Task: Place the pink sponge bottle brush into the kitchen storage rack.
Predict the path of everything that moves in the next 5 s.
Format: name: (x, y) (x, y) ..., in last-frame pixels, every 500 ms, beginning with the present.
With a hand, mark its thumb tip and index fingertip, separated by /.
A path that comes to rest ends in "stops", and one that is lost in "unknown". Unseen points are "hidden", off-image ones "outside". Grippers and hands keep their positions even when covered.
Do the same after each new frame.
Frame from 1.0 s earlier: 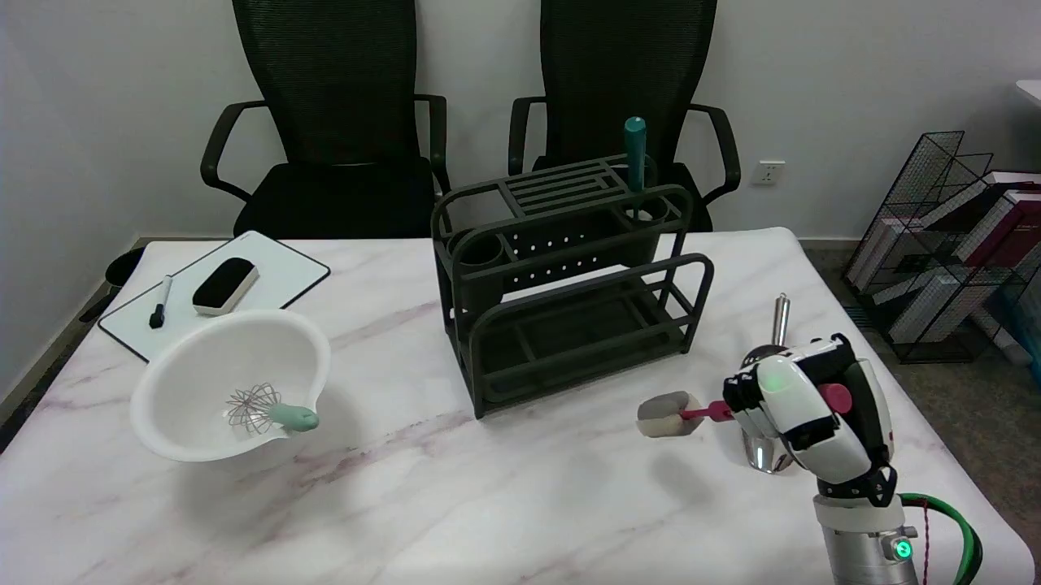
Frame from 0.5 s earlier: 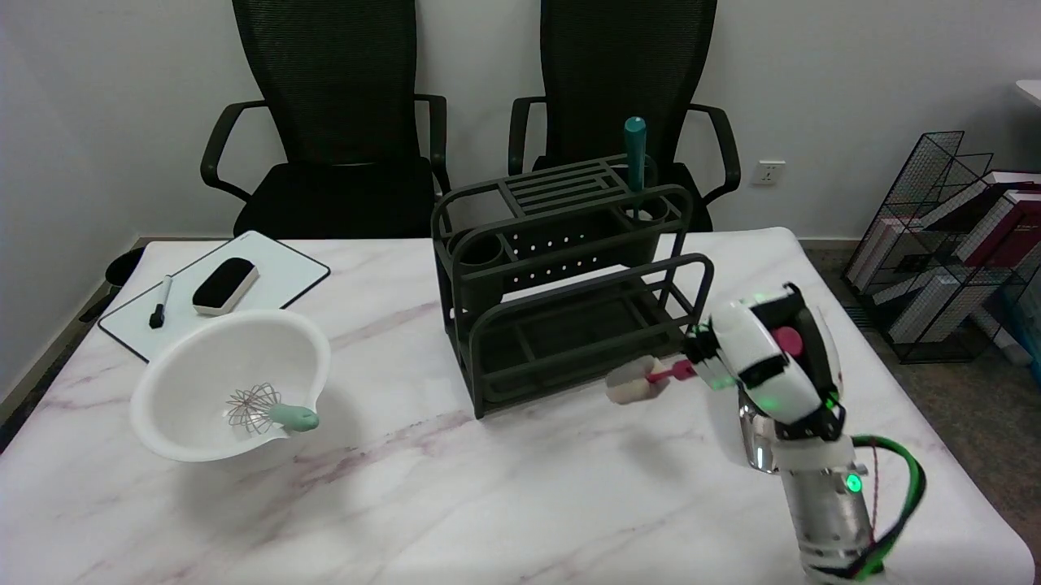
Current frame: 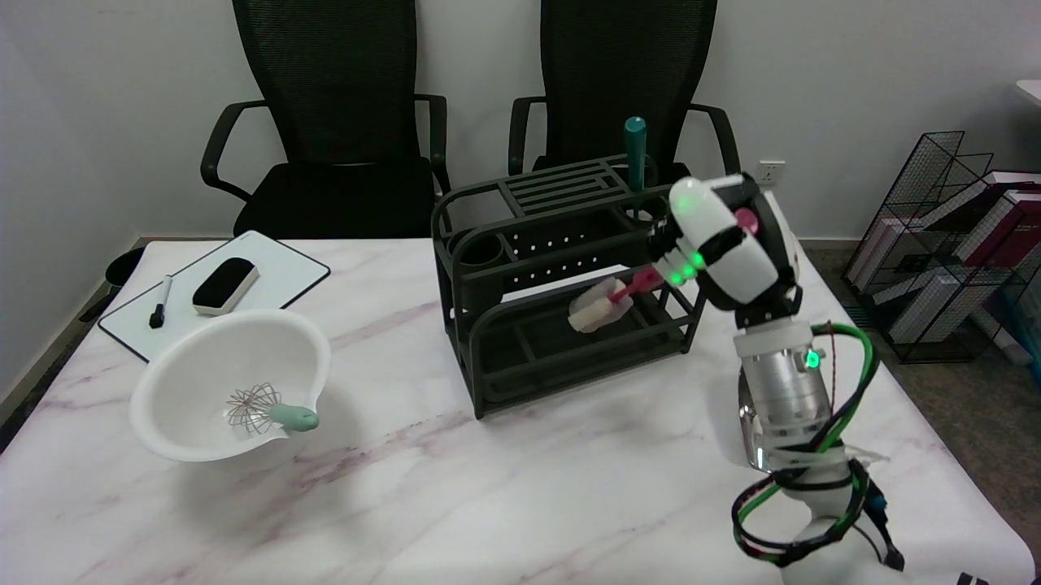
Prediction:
pink sponge bottle brush: (659, 271) (673, 237) (673, 221) (613, 169) (566, 115) (535, 110) (520, 117) (508, 137) (496, 159) stops
five-fingered robot hand: (680, 187)/(706, 229) (730, 120)/(745, 179) (740, 89)/(750, 167) (660, 5)/(683, 88) (618, 0)/(636, 8) (548, 0)/(586, 1) (508, 0)/(550, 9) (482, 1)/(529, 34) (459, 3)/(511, 63) (451, 13)/(504, 75) (444, 15)/(499, 75)

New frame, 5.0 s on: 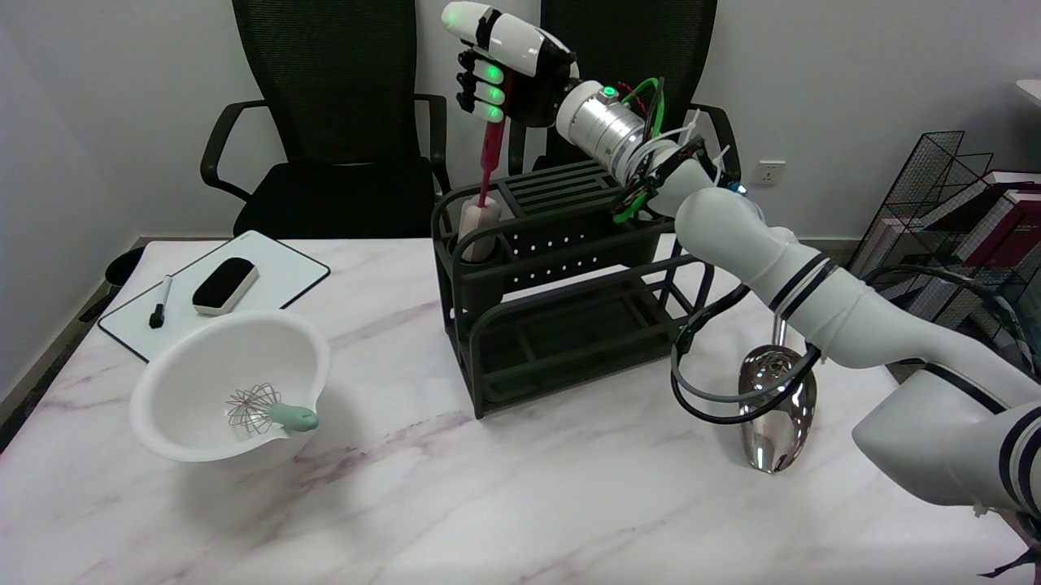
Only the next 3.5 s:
pink sponge bottle brush: (490, 164) (494, 179) (496, 191) (493, 197) (507, 215) stops
five-fingered robot hand: (444, 15)/(499, 75) (452, 28)/(506, 88) (458, 45)/(505, 101) (464, 50)/(470, 94) (483, 70)/(449, 33) (511, 23)/(493, 8) (563, 28)/(540, 0) (615, 120)/(577, 76)

